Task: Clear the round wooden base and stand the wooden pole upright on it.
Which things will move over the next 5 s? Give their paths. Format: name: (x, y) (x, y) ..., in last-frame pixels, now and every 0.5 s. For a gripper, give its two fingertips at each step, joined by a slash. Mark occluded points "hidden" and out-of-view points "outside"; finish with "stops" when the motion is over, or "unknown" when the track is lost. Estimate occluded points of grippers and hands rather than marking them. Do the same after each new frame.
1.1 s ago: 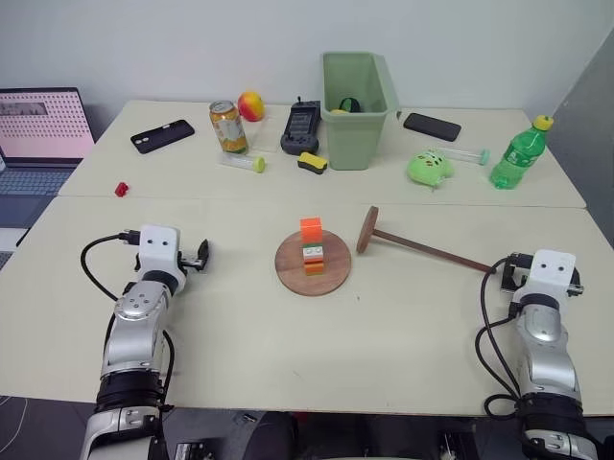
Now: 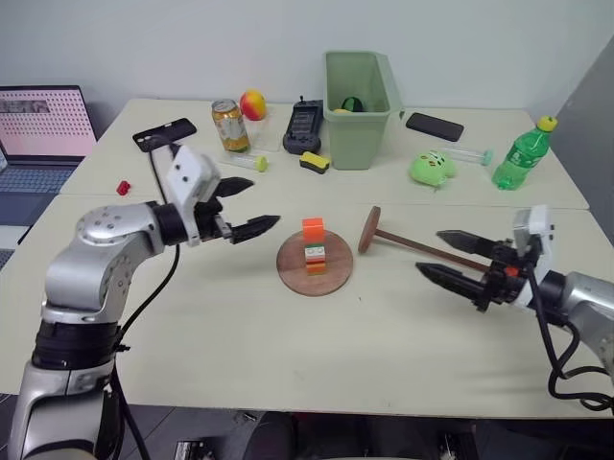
stack of colourful toy bricks: (314, 246) (314, 246) (314, 246) (317, 244) (301, 220) (206, 174) (144, 184) (151, 189) stops
left gripper: (255, 183)/(281, 218) (298, 198)/(313, 236) (319, 209)/(329, 245) (319, 217)/(327, 239) (299, 194)/(310, 213) (199, 155)/(213, 161) (128, 165)/(142, 167) (118, 166)/(148, 163) (160, 165)/(198, 176) (247, 176)/(272, 213) (303, 218)/(316, 266)
right gripper: (415, 264)/(436, 233) (393, 275)/(413, 240) (383, 278)/(405, 242) (386, 273)/(408, 240) (381, 265)/(404, 229) (363, 258)/(381, 219) (357, 257)/(375, 220) (359, 259)/(377, 222) (380, 249)/(399, 213) (408, 239)/(426, 203) (403, 250)/(412, 222)

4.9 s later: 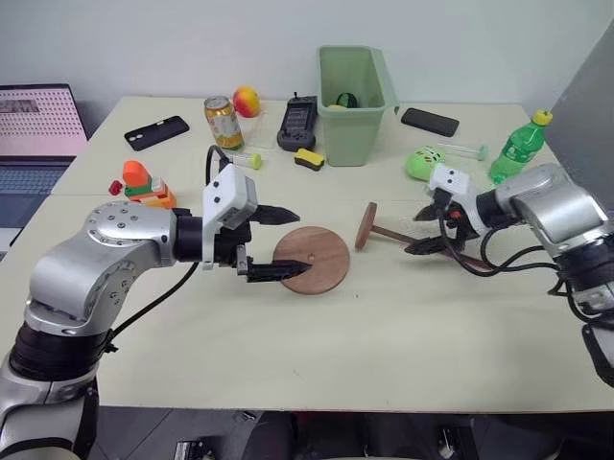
stack of colourful toy bricks: (149, 190) (145, 191) (137, 193) (137, 194) (150, 190) (153, 190) (153, 189) (152, 190) (150, 194) (154, 200) (154, 201)
wooden pole with disc top: (410, 241) (408, 240) (380, 215) (336, 152) (306, 152) (295, 165) (296, 170) (296, 174) (295, 180) (297, 190) (299, 194)
left gripper: (300, 218)/(313, 266) (314, 214)/(327, 264) (302, 196)/(322, 242) (270, 218)/(303, 252) (249, 274)/(291, 300) (240, 280)/(284, 303) (230, 274)/(274, 296) (225, 272)/(270, 294) (220, 272)/(266, 294) stops
right gripper: (404, 250)/(413, 219) (401, 249)/(405, 230) (382, 224)/(384, 215) (338, 172)/(341, 167) (303, 178)/(309, 172) (292, 191)/(299, 184) (294, 195)/(301, 188) (294, 199)/(300, 192) (292, 204)/(298, 198) (294, 212)/(300, 205) (296, 218)/(301, 209)

